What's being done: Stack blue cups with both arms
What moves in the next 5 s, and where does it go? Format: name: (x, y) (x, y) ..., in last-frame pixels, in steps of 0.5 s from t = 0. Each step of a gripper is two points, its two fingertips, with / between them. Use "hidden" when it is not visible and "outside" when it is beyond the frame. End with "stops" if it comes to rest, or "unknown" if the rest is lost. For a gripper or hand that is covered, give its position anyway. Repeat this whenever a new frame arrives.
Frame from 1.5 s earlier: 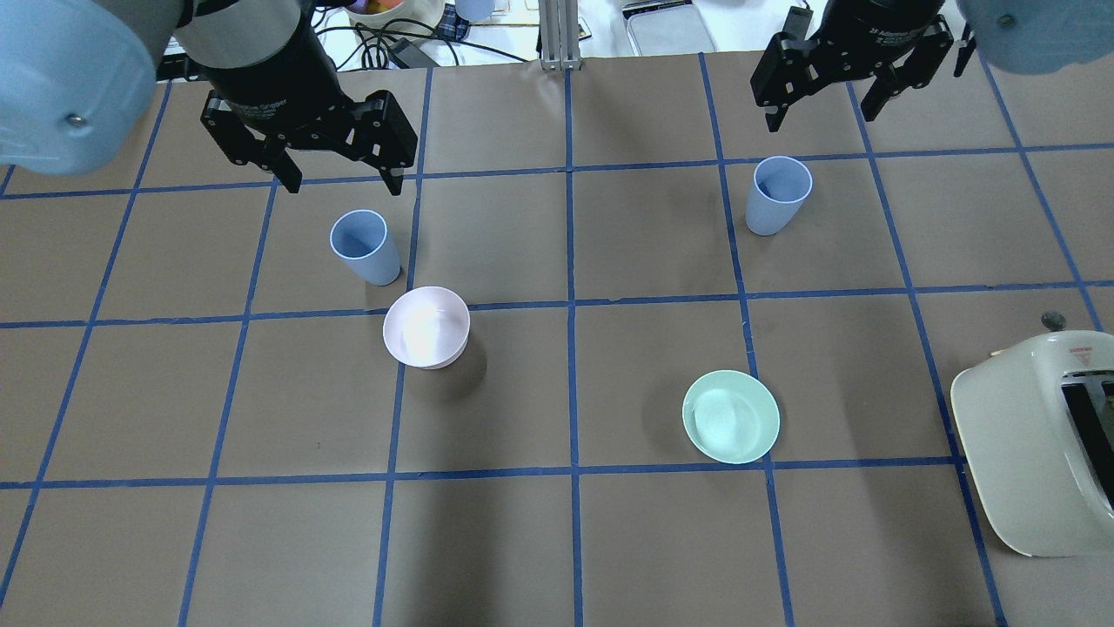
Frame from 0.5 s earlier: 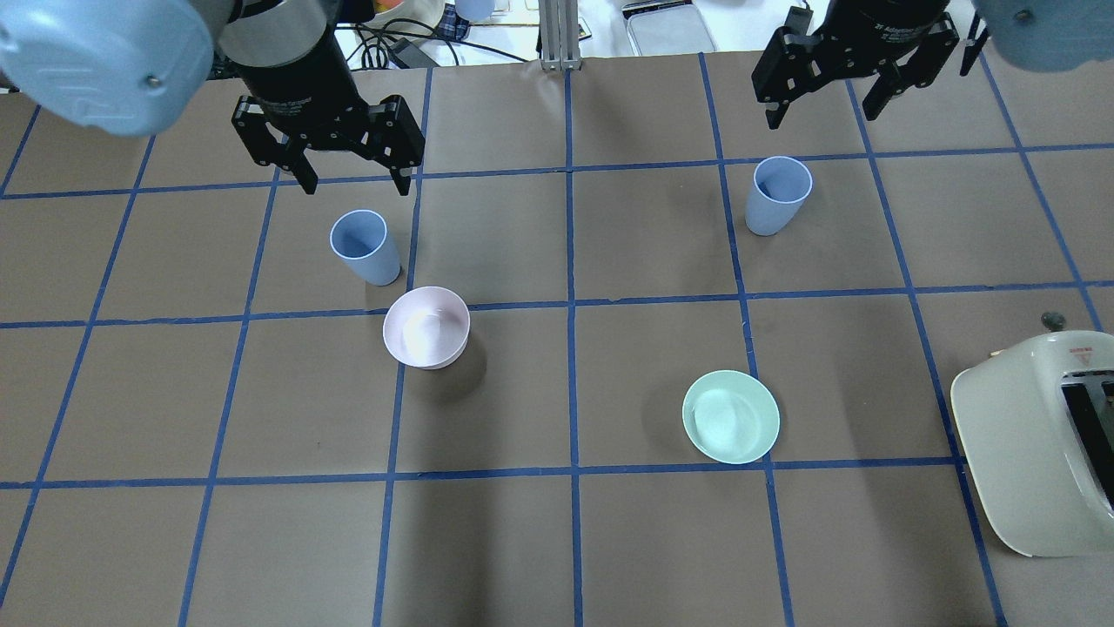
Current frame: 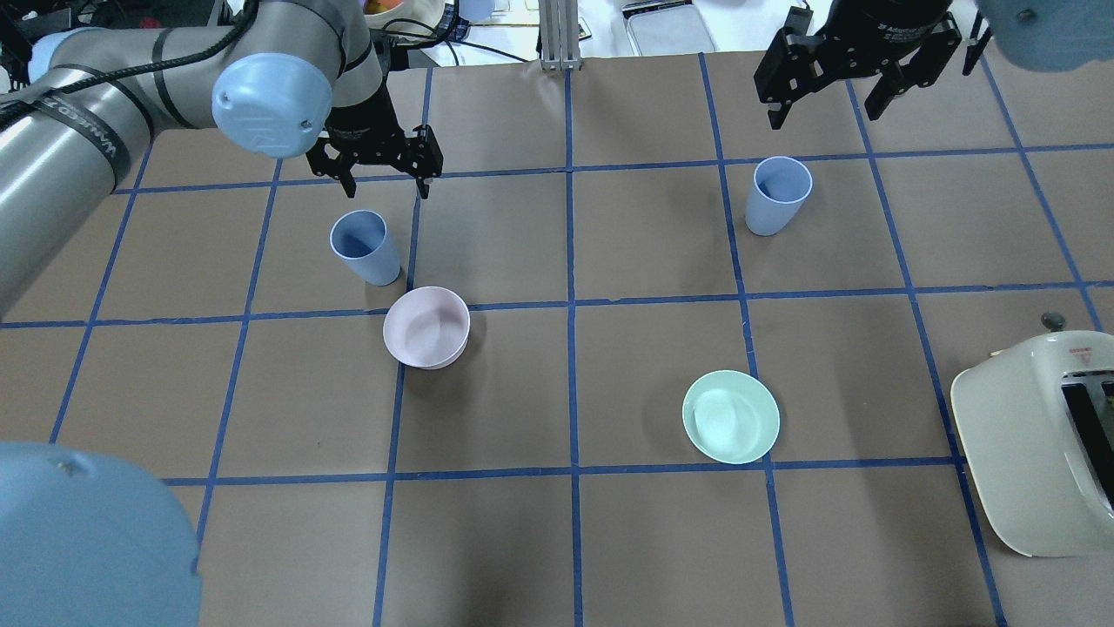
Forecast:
blue cup: (366, 247) (379, 239) (392, 231) (437, 247) (555, 335) (571, 417) (578, 443) stops
robot's left gripper: (354, 189)/(422, 189) (349, 232)/(409, 229) (382, 233)/(391, 233) (460, 216)/(463, 216) (584, 311)/(587, 311) (603, 407)/(606, 407) (602, 420)/(608, 420) (565, 400)/(632, 395) (451, 269)/(540, 253) (297, 176)/(386, 160) (250, 178)/(341, 166)
robot's right gripper: (777, 121)/(865, 113) (778, 121)/(866, 113) (778, 123)/(866, 115) (778, 123)/(868, 115) (780, 123)/(869, 115) (781, 124)/(870, 115) (781, 124)/(869, 116) (781, 124)/(870, 116) (819, 122)/(905, 118) (815, 125)/(887, 123) (793, 160)/(857, 159)

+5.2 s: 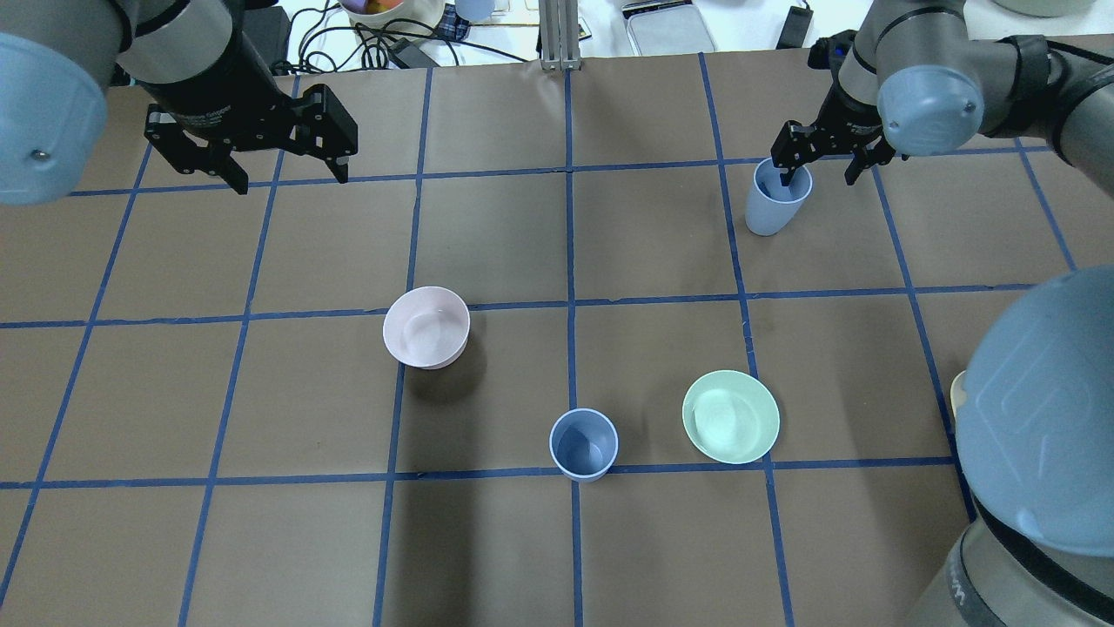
blue cup: (776, 195) (776, 195) (772, 180) (726, 209) (648, 281) (597, 372) (599, 383) (590, 397) (585, 406) (584, 409) (581, 423)
robot's right gripper: (787, 177)/(849, 177) (782, 190)/(823, 191) (801, 182)/(804, 182) (753, 187)/(757, 188) (663, 296)/(667, 296) (632, 363)/(636, 363) (633, 378)/(637, 378) (625, 392)/(629, 391) (621, 407)/(625, 407) stops

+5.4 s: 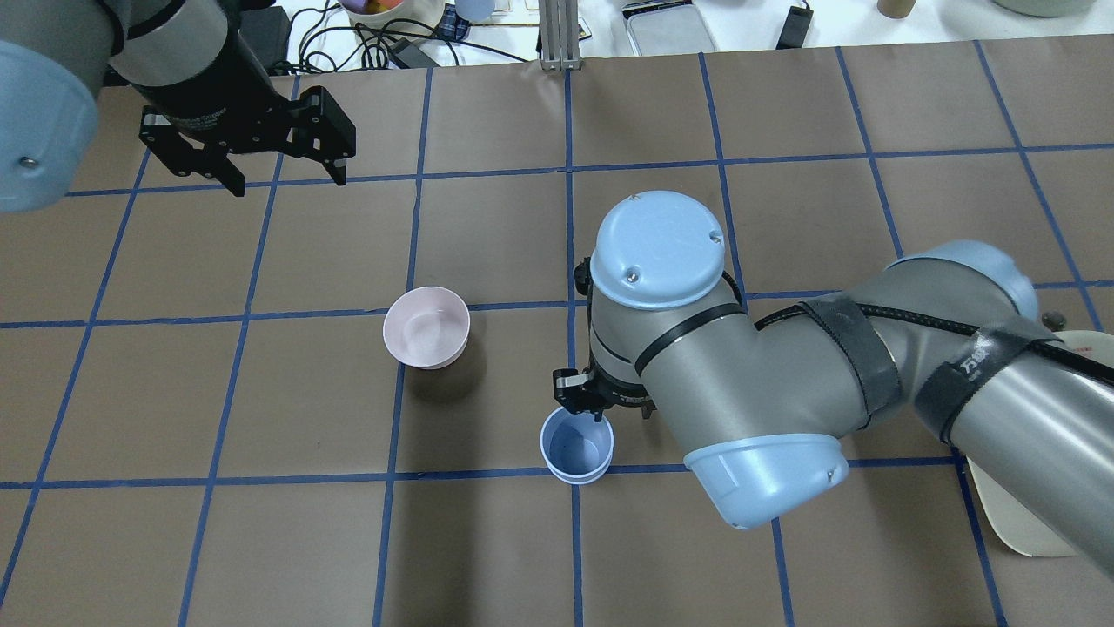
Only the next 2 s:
robot's right gripper: (608, 411)/(635, 410) (609, 363)/(671, 359) (718, 246)/(787, 242) (750, 131)/(839, 129) (753, 98)/(846, 95)

